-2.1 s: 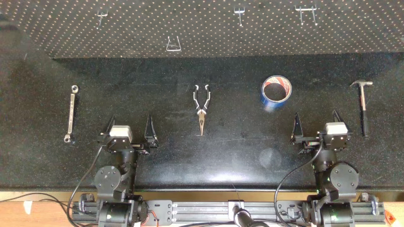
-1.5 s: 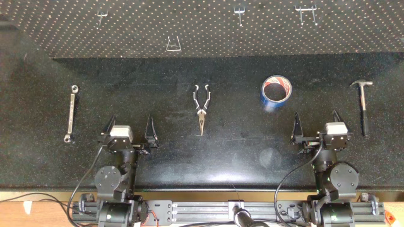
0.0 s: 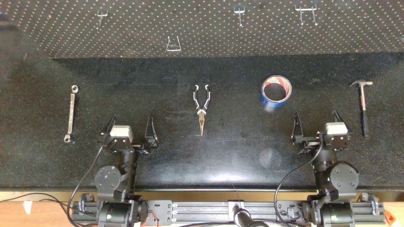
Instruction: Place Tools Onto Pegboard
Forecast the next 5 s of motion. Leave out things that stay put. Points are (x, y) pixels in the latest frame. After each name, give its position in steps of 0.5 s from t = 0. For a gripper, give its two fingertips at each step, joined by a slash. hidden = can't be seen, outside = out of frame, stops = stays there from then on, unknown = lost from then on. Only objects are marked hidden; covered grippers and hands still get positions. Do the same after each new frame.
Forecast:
left gripper: (114, 115)/(150, 114) (114, 115)/(150, 114) (114, 115)/(150, 113) (102, 116)/(139, 114) (75, 121)/(111, 119) (62, 120)/(94, 117) (63, 112)/(90, 110) (64, 111)/(90, 110) (66, 111)/(91, 110) (70, 112)/(86, 112) (69, 110)/(74, 110)

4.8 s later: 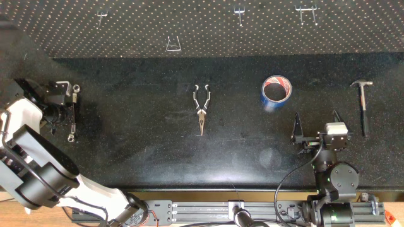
silver box-end wrench: (74, 113) (66, 106) (109, 74) (107, 64) (104, 55) (105, 55) (106, 52) (109, 45) (111, 37) stops
left gripper: (72, 112)/(77, 112) (64, 107)/(69, 107) (107, 76)/(112, 76) (104, 67)/(110, 67) (102, 58)/(108, 57) (103, 59)/(109, 58) (104, 55)/(110, 54) (98, 66)/(116, 64) (93, 77)/(121, 74) (100, 109)/(133, 106) (147, 122)/(181, 121)

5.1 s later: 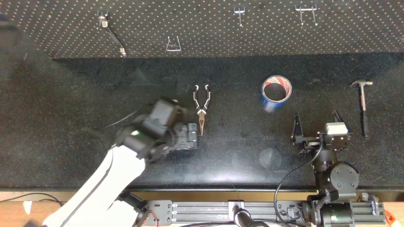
black and white needle-nose pliers: (202, 108) (202, 108) (202, 108) (202, 108) (202, 108) (202, 108) (202, 108) (202, 108) (203, 111) (182, 114) hidden
left gripper: (158, 124)/(193, 124) (181, 100)/(214, 99) (185, 91)/(216, 90) (186, 91)/(217, 90) (187, 93)/(218, 92) (189, 94)/(216, 94) (192, 95)/(212, 95) (193, 96)/(211, 96) (194, 97)/(211, 97) (170, 102)/(187, 98) (139, 39)/(157, 34)

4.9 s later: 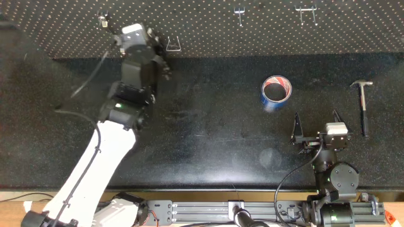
black and white needle-nose pliers: hidden (141, 35) (152, 29) (159, 31) (165, 34) (171, 44) stops
left gripper: (141, 42)/(158, 37) (131, 25)/(150, 20) (142, 17)/(161, 13) (149, 20)/(168, 17) (153, 23)/(173, 20) (147, 26)/(179, 23) (135, 54)/(168, 49) (111, 105)/(145, 96) (106, 117)/(141, 108) (105, 118)/(140, 110) (105, 119)/(140, 112)

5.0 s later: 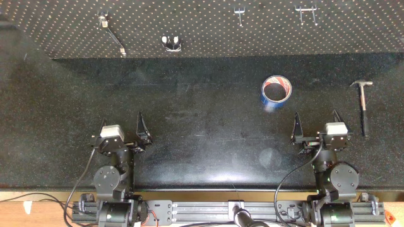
blue tape roll: (276, 91) (276, 91) hidden hidden hidden hidden hidden (276, 92) (275, 92) hidden (239, 28)
right gripper: (297, 112)/(334, 110) (280, 103)/(314, 95) (242, 94)/(276, 88) (241, 94)/(274, 93) (242, 97)/(275, 96) (244, 95)/(276, 92) (243, 95)/(274, 91) (247, 95)/(270, 91) (256, 90)/(263, 89) (247, 70)/(252, 69) (228, 44)/(233, 44)

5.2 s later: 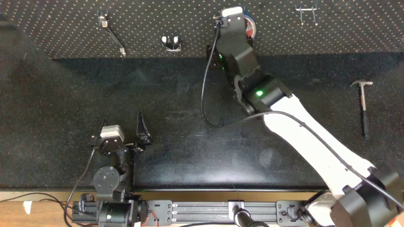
right gripper: (220, 34)/(226, 33) (219, 29)/(225, 28) (210, 30)/(241, 28) (240, 64)/(273, 58) (293, 98)/(328, 96) (324, 107)/(359, 107) (338, 111)/(371, 111) (342, 116)/(375, 115) (345, 121)/(376, 120) stops

